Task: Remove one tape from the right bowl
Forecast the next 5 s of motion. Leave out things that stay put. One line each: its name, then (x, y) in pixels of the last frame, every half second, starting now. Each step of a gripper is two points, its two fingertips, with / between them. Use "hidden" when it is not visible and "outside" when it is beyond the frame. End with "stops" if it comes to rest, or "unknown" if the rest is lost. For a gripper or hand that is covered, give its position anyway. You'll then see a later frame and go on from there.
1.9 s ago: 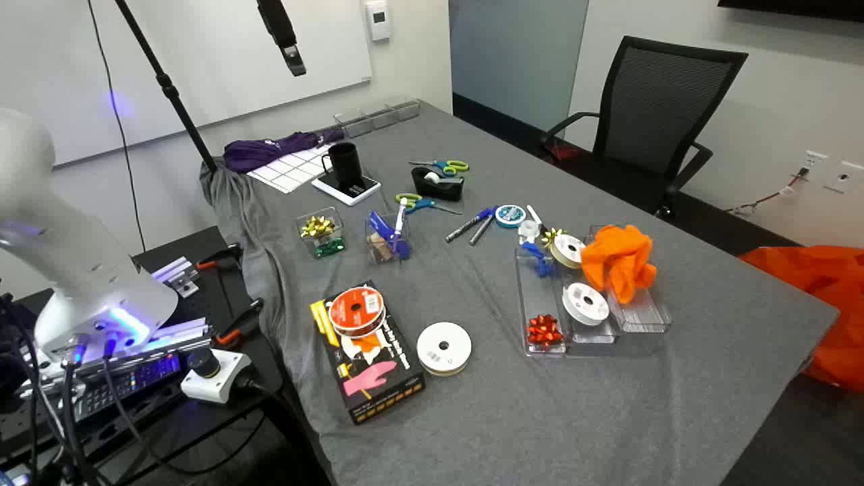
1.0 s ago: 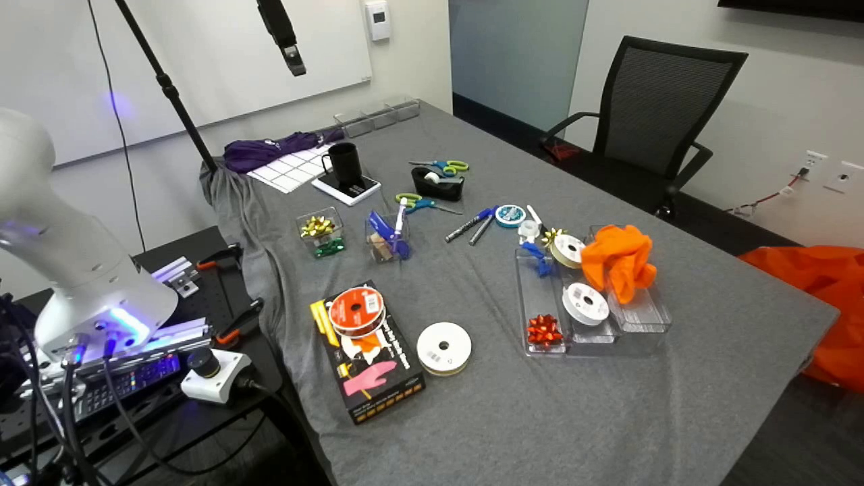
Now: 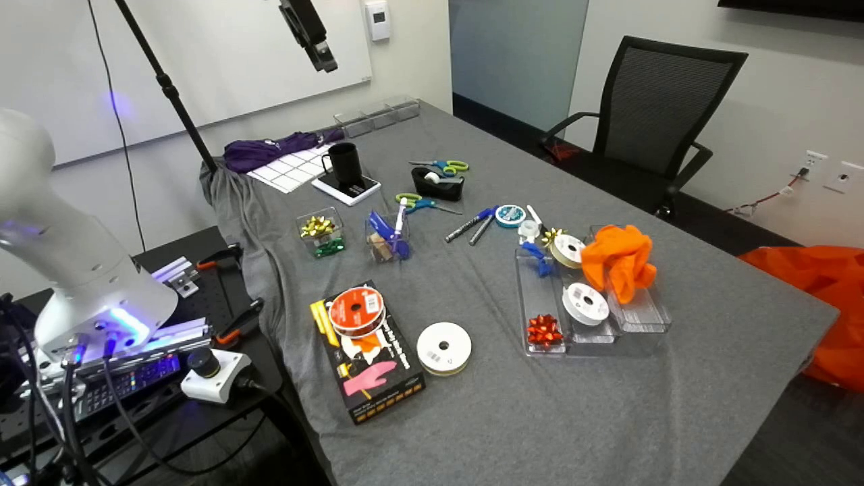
gripper: (333, 66)/(322, 66) (406, 94)/(381, 102) (460, 120)/(424, 134) (466, 120)/(429, 135) (472, 147)/(437, 160) (491, 177)/(456, 190) (525, 185)/(489, 204) (558, 202)/(523, 226) (570, 219)/(537, 245) (566, 229)/(534, 255) (563, 236)/(542, 253)

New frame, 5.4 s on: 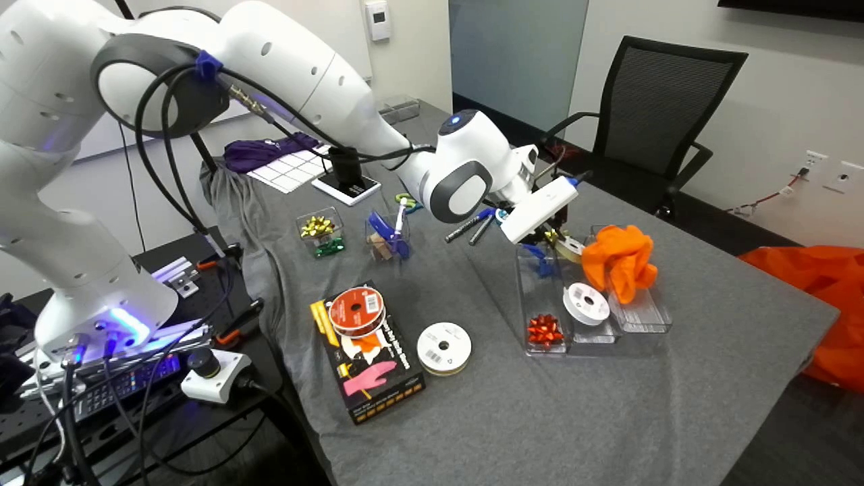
gold ribbon spool: (571, 250) (575, 249) (573, 242) (570, 224) (529, 221) (456, 215) (424, 209) (403, 272) (408, 292) (421, 298) (428, 302)
gripper: (561, 238)/(553, 245) (560, 237)/(559, 237) (560, 224)/(560, 225) (562, 205)/(561, 205) (524, 199)/(523, 199) (456, 195)/(456, 195) (427, 191)/(427, 191) (414, 191)/(413, 191) (418, 197)/(405, 189) (428, 199)/(396, 183) (430, 202)/(392, 186)

